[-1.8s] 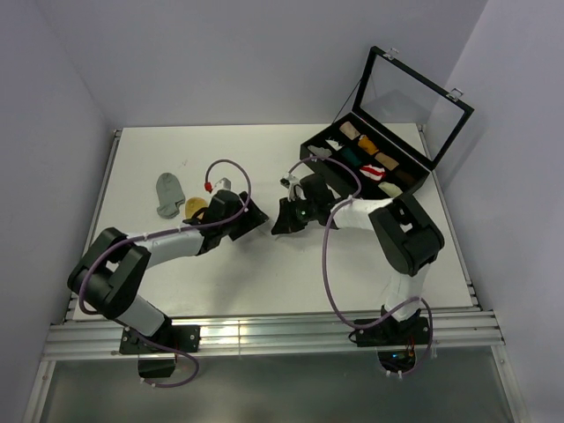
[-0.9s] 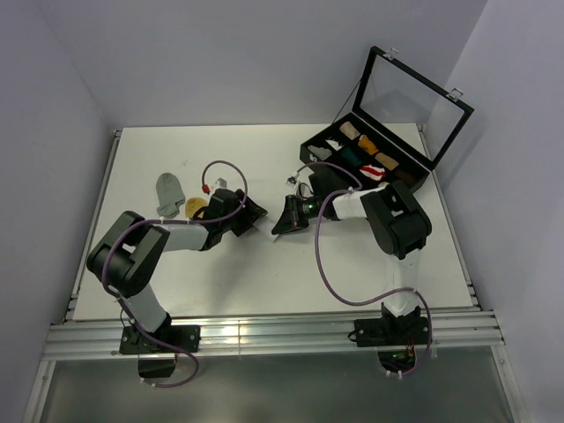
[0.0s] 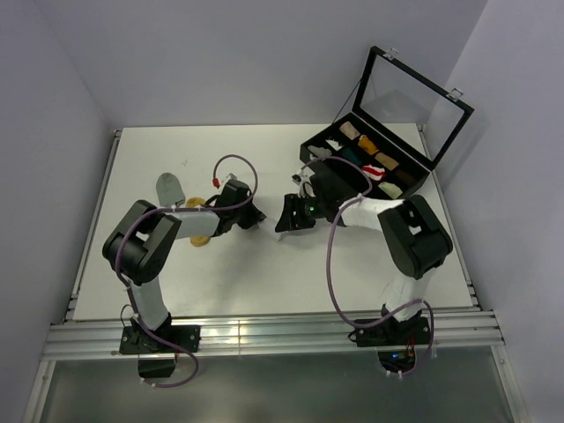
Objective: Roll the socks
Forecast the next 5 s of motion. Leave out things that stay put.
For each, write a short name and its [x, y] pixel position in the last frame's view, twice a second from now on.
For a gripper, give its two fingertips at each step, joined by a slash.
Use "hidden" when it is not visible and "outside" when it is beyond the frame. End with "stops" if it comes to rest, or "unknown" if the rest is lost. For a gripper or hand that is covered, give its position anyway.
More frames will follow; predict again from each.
white sock: [272, 227] [271, 227] hidden hidden hidden hidden [295, 208] [325, 150] [336, 159] [336, 164] [336, 164]
robot's left gripper: [264, 217]/[264, 217] [265, 219]/[265, 219] [265, 219]/[265, 219] [266, 219]/[267, 219] [266, 219]/[266, 219] [255, 219]/[267, 212] [208, 171]/[228, 153] [132, 181]/[158, 162] [129, 204]/[156, 184] stops
robot's right gripper: [275, 230]/[287, 229] [264, 232]/[284, 217] [265, 235]/[282, 221] [263, 242]/[279, 228] [267, 237]/[273, 232] [270, 237]/[277, 233] [291, 216]/[299, 212] [326, 154]/[335, 154] [337, 169]/[345, 169] [336, 169]/[343, 170] [333, 171]/[340, 172]

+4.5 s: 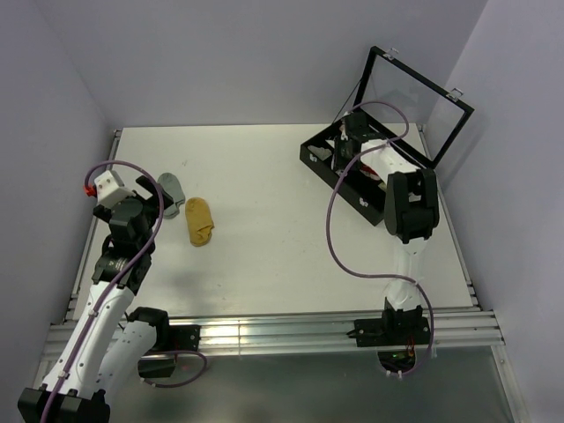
mustard yellow sock: [199, 221] [199, 221] [199, 221] [199, 221] [199, 221] [199, 221] [199, 221] [199, 221] [204, 221] [242, 223] [258, 223]
robot's left gripper: [130, 203]/[157, 184] [130, 203]/[157, 184] [131, 203]/[158, 184] [130, 202]/[157, 184] [130, 202]/[157, 184] [130, 202]/[158, 184] [134, 202]/[161, 184] [160, 203]/[187, 188] [191, 227]/[214, 212] [239, 227]/[260, 212] [248, 217]/[273, 205]
robot's right gripper: [335, 169]/[343, 170] [333, 171]/[340, 173] [330, 170]/[342, 173] [328, 167]/[345, 171] [338, 162]/[345, 164] [339, 176]/[340, 176] [338, 169]/[345, 171] [344, 153]/[363, 157] [333, 183]/[349, 185] [333, 184]/[349, 185] [323, 192]/[336, 191]

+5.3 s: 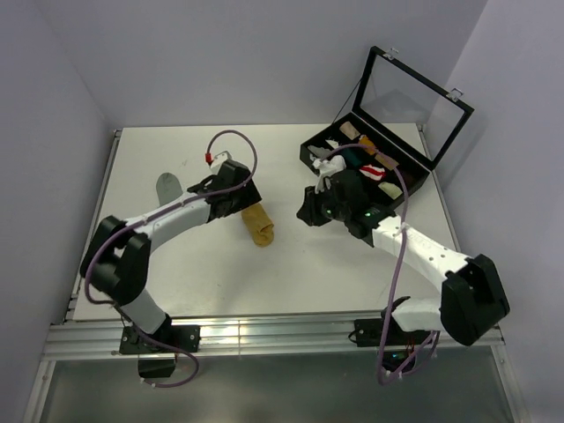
mustard yellow sock: [256, 223] [258, 224] [267, 231] [269, 233] [269, 233] [269, 232] stops
robot's left gripper: [237, 206]/[257, 197] [252, 205]/[269, 201] [276, 206]/[299, 206] [202, 185]/[226, 170] [168, 205]/[193, 189] [166, 208]/[192, 193] [170, 210]/[195, 196] [178, 211]/[201, 198] [195, 220]/[217, 207] [218, 236]/[240, 227] [234, 242]/[254, 236]
robot's right gripper: [297, 215]/[302, 213] [296, 219]/[301, 216] [295, 223]/[308, 216] [261, 251]/[274, 234] [254, 261]/[262, 243] [255, 257]/[261, 242] [258, 248]/[258, 248] [254, 239]/[254, 239] [257, 235]/[257, 235] [264, 238]/[264, 238] [265, 238]/[265, 238]

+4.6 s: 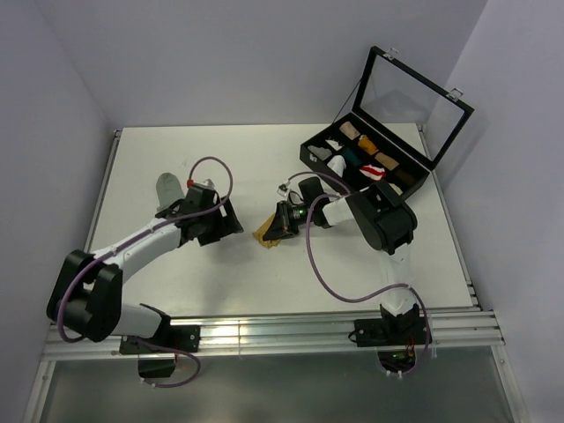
robot's left gripper: [220, 238]/[241, 229] [234, 242]/[254, 236] [242, 235]/[260, 229] [239, 237]/[258, 232] [240, 238]/[257, 235] [243, 235]/[258, 232] [244, 233]/[258, 230] [244, 233]/[258, 230] [245, 233]/[259, 230] [241, 236]/[258, 233] [240, 238]/[257, 230]
robot's right gripper: [264, 238]/[264, 238] [265, 238]/[265, 238] [265, 238]/[265, 238] [265, 238]/[265, 238] [265, 238]/[265, 238] [266, 235]/[269, 236] [265, 220]/[270, 219] [263, 233]/[268, 231] [268, 232]/[268, 232] stops

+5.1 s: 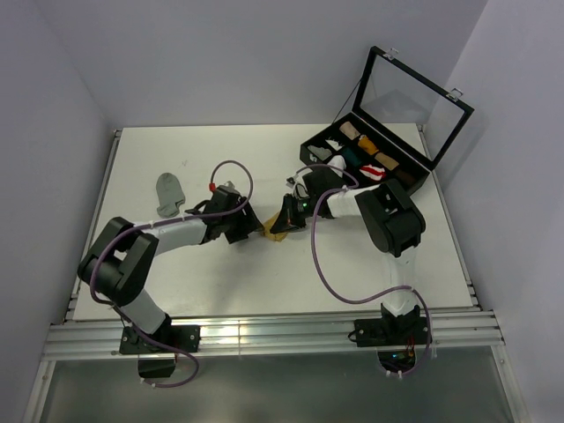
mustard yellow sock: [278, 226] [278, 226] [275, 226] [274, 227] [273, 227] [273, 228] [271, 229] [267, 230] [271, 229] stops
robot's left gripper: [247, 236]/[262, 227] [261, 230]/[270, 224] [263, 228]/[263, 228] [252, 234]/[252, 234] [251, 235]/[251, 235] [251, 236]/[251, 236] [251, 237]/[251, 237] [234, 231]/[243, 221] [233, 240]/[242, 231] [244, 243]/[253, 234] [252, 238]/[259, 231]
robot's right gripper: [273, 231]/[273, 231] [273, 231]/[273, 231] [276, 230]/[277, 230] [258, 237]/[269, 229] [254, 243]/[265, 232] [254, 248]/[263, 239] [256, 241]/[256, 241] [255, 241]/[255, 241] [262, 237]/[262, 237] stops

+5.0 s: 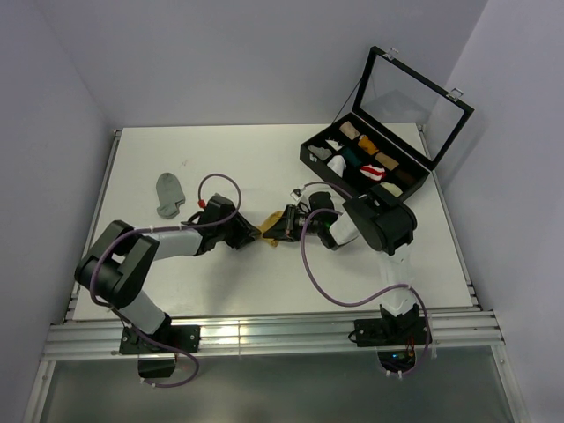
robot's right gripper: [266, 236]/[266, 236] [269, 233]/[273, 235] [271, 231]/[276, 228] [264, 238]/[269, 234] [269, 240]/[276, 235] [267, 240]/[267, 240] [266, 243]/[266, 243] [268, 244]/[268, 244] [268, 243]/[269, 243] [266, 239]/[276, 234] [259, 250]/[268, 241]

